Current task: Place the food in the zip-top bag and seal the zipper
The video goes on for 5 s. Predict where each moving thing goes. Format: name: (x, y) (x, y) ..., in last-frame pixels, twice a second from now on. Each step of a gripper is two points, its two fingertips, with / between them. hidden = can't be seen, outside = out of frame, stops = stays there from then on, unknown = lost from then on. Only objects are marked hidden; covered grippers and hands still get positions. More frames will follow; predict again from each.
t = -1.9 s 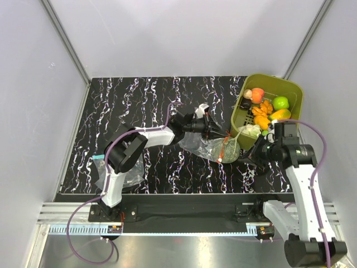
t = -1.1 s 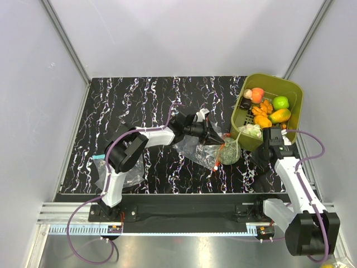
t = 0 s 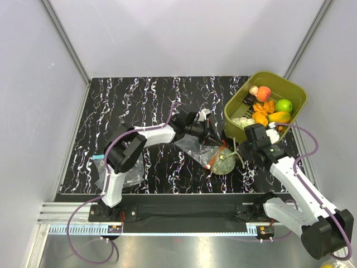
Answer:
clear zip-top bag with orange zipper: (198, 146) (199, 146) (193, 155) (195, 150) (194, 148) (193, 148) (190, 147) (185, 140) (178, 143) stops
green netted melon: (223, 161) (229, 162) (225, 155) (224, 153) (215, 149) (211, 147) (210, 145) (209, 144) (205, 144) stops
robot's left gripper: (223, 145)/(223, 145) (222, 146)/(222, 146) (221, 148)/(221, 148) (224, 143)/(224, 143) (223, 144)/(223, 144) (223, 144)/(223, 144) (216, 142)/(224, 139) (205, 123)/(218, 120) (150, 128)/(167, 122) (141, 136)/(156, 127) (150, 142)/(164, 133)
robot's right gripper: (238, 150)/(238, 150) (244, 176)/(244, 176) (237, 167)/(237, 167) (242, 158)/(242, 158) (230, 146)/(230, 146) (226, 143)/(226, 143) (225, 145)/(225, 145) (224, 145)/(224, 145) (224, 145)/(224, 145) (219, 141)/(219, 141) (216, 139)/(216, 139)

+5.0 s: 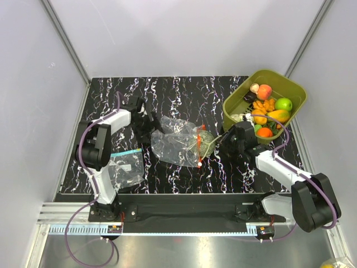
clear zip-top bag with orange zipper: (176, 142) (177, 145) (178, 147) (177, 144) (178, 138) (177, 140) (177, 139) (176, 138) (178, 141) (183, 130) (188, 122)
green netted melon: (202, 143) (191, 148) (186, 152) (185, 150) (191, 143) (190, 146) (187, 142) (186, 142) (185, 142) (187, 134) (188, 125)
olive green basket: (264, 108) (261, 112) (258, 114) stops
yellow-orange fruit: (259, 117) (254, 120) (251, 122) stops
peach: (264, 92) (266, 97) (266, 100) stops
green apple: (283, 105) (282, 112) (281, 117) stops
yellow-green mango: (278, 116) (274, 122) (270, 126) stops
orange ginger root: (264, 105) (263, 110) (262, 114) stops
white cauliflower: (242, 121) (236, 121) (232, 122) (231, 122) (231, 122) (231, 122) (231, 122) (231, 122) (231, 122) hidden hidden
orange tangerine: (264, 133) (254, 136) (248, 138) hidden hidden hidden hidden hidden hidden hidden hidden
small green vegetable: (256, 129) (247, 131) (241, 133) hidden hidden hidden hidden hidden hidden hidden hidden
robot's left gripper: (151, 142)/(165, 133) (157, 143)/(170, 135) (160, 144)/(174, 136) (156, 136)/(171, 130) (142, 130)/(159, 126) (160, 113)/(179, 113) (178, 122)/(195, 124) (189, 126)/(199, 127) (196, 131)/(197, 131) (202, 118)/(202, 118) (205, 117)/(205, 117)
robot's right gripper: (216, 139)/(216, 139) (203, 140)/(203, 140) (193, 138)/(194, 138) (197, 131)/(210, 136) (204, 136)/(216, 141) (206, 142)/(212, 145) (203, 140)/(203, 140) (201, 141)/(201, 141) (201, 141)/(201, 141) (200, 138)/(200, 138) (195, 124)/(195, 124)

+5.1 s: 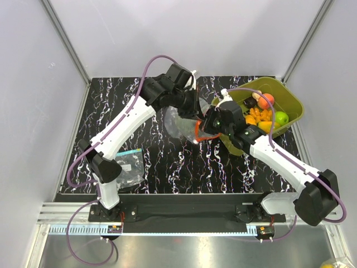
clear zip-top bag with orange zipper: (189, 122) (187, 124) (198, 128) (205, 136) (198, 133) (194, 133) (183, 132) (182, 131) (178, 131) (174, 130) (174, 134)
green netted melon: (188, 123) (185, 127) (193, 137) (201, 146) (191, 141) (189, 142) (185, 141) (184, 140) (177, 139) (170, 136) (171, 139)
yellow-orange fruit: (250, 123) (250, 123) (250, 123) hidden (250, 123) (250, 123) (250, 123) (252, 116) (242, 103) (197, 113) (183, 126)
robot's left gripper: (204, 119)/(204, 119) (211, 113)/(211, 113) (206, 107)/(206, 107) (203, 112)/(203, 112) (196, 115)/(196, 115) (191, 113)/(191, 113) (176, 117)/(176, 117) (173, 117)/(173, 117) (173, 112)/(173, 112) stops
robot's right gripper: (195, 124)/(195, 124) (194, 119)/(194, 119) (190, 124)/(201, 127) (203, 112)/(211, 114) (222, 98)/(230, 102) (237, 102)/(251, 111) (245, 112)/(261, 122) (245, 121)/(257, 126) (234, 93)/(247, 100) (183, 112)/(195, 115) (170, 121)/(186, 126)

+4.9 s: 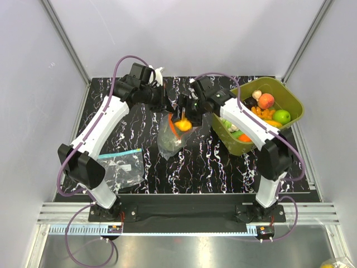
clear zip-top bag with orange zipper: (173, 135) (178, 130) (176, 130) (172, 130) (171, 129) (170, 129) (169, 128) (169, 130) (169, 132) stops
yellow-orange fruit: (183, 124) (184, 132) (182, 128) (181, 123) (179, 122) (177, 120) (177, 120) hidden hidden hidden hidden
peach: (266, 101) (266, 101) (266, 102) (265, 102) (266, 101) (265, 101) (263, 96) (240, 100) (210, 113) (181, 127) (173, 128)
garlic bulb: (257, 94) (257, 94) (257, 94) (257, 94) (257, 94) (256, 94) (262, 99) (267, 103) (267, 105) (267, 107) hidden
robot's left gripper: (174, 112)/(174, 112) (175, 111)/(175, 111) (170, 115)/(170, 115) (169, 114)/(169, 114) (168, 113)/(168, 113) (165, 112)/(165, 112) (165, 112)/(165, 112) (167, 113)/(167, 113) (167, 113)/(167, 113) (166, 114)/(166, 114) (165, 116)/(165, 116)
robot's right gripper: (171, 122)/(184, 126) (185, 108)/(201, 112) (246, 94)/(261, 104) (255, 95)/(269, 106) (263, 88)/(274, 100) (265, 95)/(270, 103) (264, 92)/(272, 100) (210, 91)/(220, 95) (173, 105)/(183, 106) (171, 123)/(181, 123) (167, 124)/(184, 123)

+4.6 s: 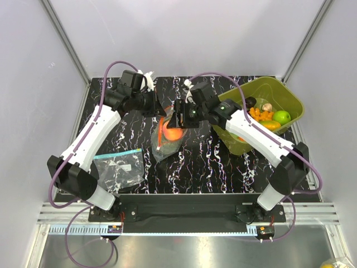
peach: (173, 131) (173, 128) (173, 125) stops
dark purple fruit: (250, 103) (250, 103) (250, 103) (250, 103) (249, 101) (248, 99) (250, 97) (251, 96) (251, 95) (251, 94) (226, 100)
green apple: (282, 118) hidden hidden hidden (280, 118) hidden (274, 113) hidden hidden hidden hidden
yellow-green mango: (269, 126) (269, 126) (269, 126) (269, 126) (268, 125) (267, 123) (266, 122) (266, 121) (267, 119) stops
orange ginger root: (261, 115) (261, 115) (261, 115) (261, 115) (260, 114) (258, 112) stops
orange tangerine: (246, 138) (246, 138) (246, 138) (246, 138) (246, 137) (246, 135) (246, 135) (247, 134) (248, 132) (250, 131) hidden
small green vegetable: (240, 133) (240, 133) (240, 133) (240, 133) (240, 132) (240, 131) (240, 130) (240, 129) (242, 128) (243, 127) hidden
robot's right gripper: (168, 127)/(179, 127) (179, 113)/(196, 113) (223, 86)/(240, 93) (241, 94)/(256, 102) (244, 94)/(259, 102) (248, 102)/(255, 105) (247, 95)/(259, 101) (248, 85)/(257, 97) (250, 86)/(255, 99) (250, 91)/(253, 99) (244, 78)/(252, 85)

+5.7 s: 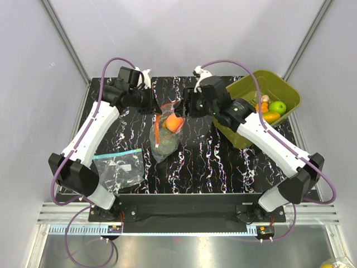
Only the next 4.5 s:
clear zip-top bag with orange zipper: (166, 132) (166, 134) (166, 133) (167, 133) (174, 129) (178, 132) (180, 134) (182, 134) (181, 133) (179, 133)
green netted melon: (166, 141) (166, 141) (166, 142) (166, 142) (175, 140) (181, 143) (181, 146) (180, 146) stops
yellow-orange fruit: (170, 124) hidden (168, 125) (168, 125) (183, 124) (188, 126) (183, 129) (179, 129) stops
peach: (175, 123) (174, 124) (173, 124) (174, 123) (180, 120) (180, 121) (184, 125) (188, 126) stops
dark purple fruit: (180, 111) (168, 125) (168, 132) (170, 133) (176, 132) (174, 131) (177, 134) (184, 145) stops
robot's left gripper: (161, 113)/(161, 113) (162, 113)/(162, 113) (162, 113)/(162, 113) (162, 113)/(162, 113) (161, 112)/(161, 112) (162, 117)/(162, 117) (175, 113)/(175, 113) (175, 116)/(175, 116) stops
robot's right gripper: (176, 110)/(187, 110) (166, 124)/(177, 121) (167, 127)/(182, 121) (183, 118)/(192, 118) (184, 121)/(184, 121) (189, 113)/(189, 113) (199, 120)/(199, 120) (204, 117)/(213, 118) (213, 109)/(229, 112) (253, 101)/(267, 109)

